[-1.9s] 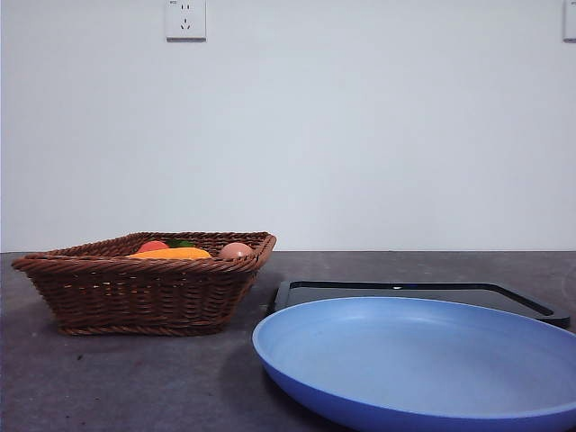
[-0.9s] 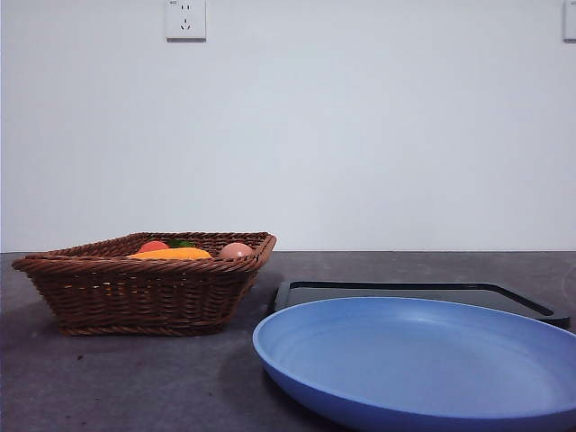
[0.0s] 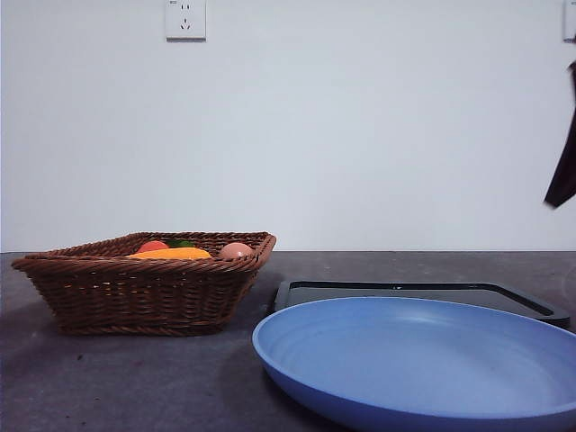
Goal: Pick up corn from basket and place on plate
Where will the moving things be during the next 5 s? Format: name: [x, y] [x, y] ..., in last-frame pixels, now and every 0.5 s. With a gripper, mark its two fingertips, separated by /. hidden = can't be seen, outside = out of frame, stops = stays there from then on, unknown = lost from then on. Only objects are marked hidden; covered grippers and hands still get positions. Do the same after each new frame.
blue plate: [427, 365] [427, 365] [401, 278] [393, 128] [407, 94] [418, 95] [421, 97] [380, 170] [363, 203] stops
orange-yellow corn cob: [162, 268] [162, 268] [162, 268] [162, 268] [162, 268] [158, 263] [152, 206] [252, 113] [307, 158] [306, 180] [311, 177]
left gripper: outside outside [23, 59]/[0, 81] [109, 141]/[58, 159] [165, 242]/[115, 244] [167, 277]/[134, 268] [179, 217]/[142, 204] [283, 112]/[236, 122] [338, 164]/[288, 172] [348, 179]/[292, 195] [353, 89]/[305, 130]
right gripper: [549, 206]/[574, 225] [512, 312]/[539, 328] [486, 258]/[500, 268] [477, 116]/[486, 125] [490, 83]/[499, 91] [500, 85]/[509, 93] [502, 86]/[511, 94] [462, 161]/[471, 168] [445, 189]/[455, 196] stops

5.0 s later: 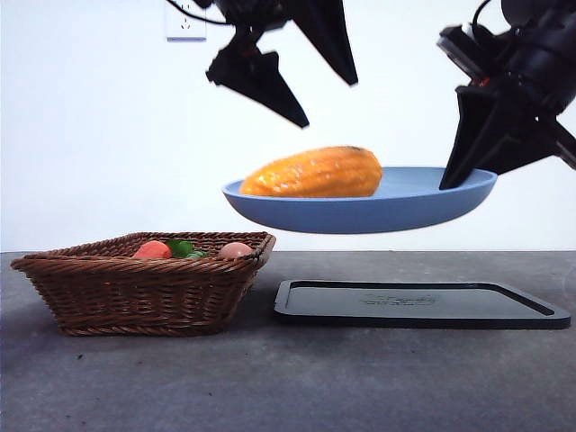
blue plate: [360, 200] [408, 268] [407, 280] [407, 289] stops
orange-yellow corn cob: [311, 176] [370, 253] [370, 264] [375, 271] [382, 272] stops
left gripper: [354, 85]/[306, 126] [337, 4]/[292, 53] [333, 2]/[289, 52] [329, 1]/[287, 51] [333, 1]/[292, 43] [349, 0]/[307, 29] [378, 0]/[336, 12] outside outside outside outside
right gripper: [442, 189]/[452, 196] [481, 261]/[491, 268] [470, 257]/[495, 269] [487, 192]/[521, 212] [529, 82]/[565, 109] [532, 59]/[574, 89] [522, 55]/[574, 83] [503, 44]/[574, 63] [481, 23]/[553, 0] [470, 1]/[540, 0] outside

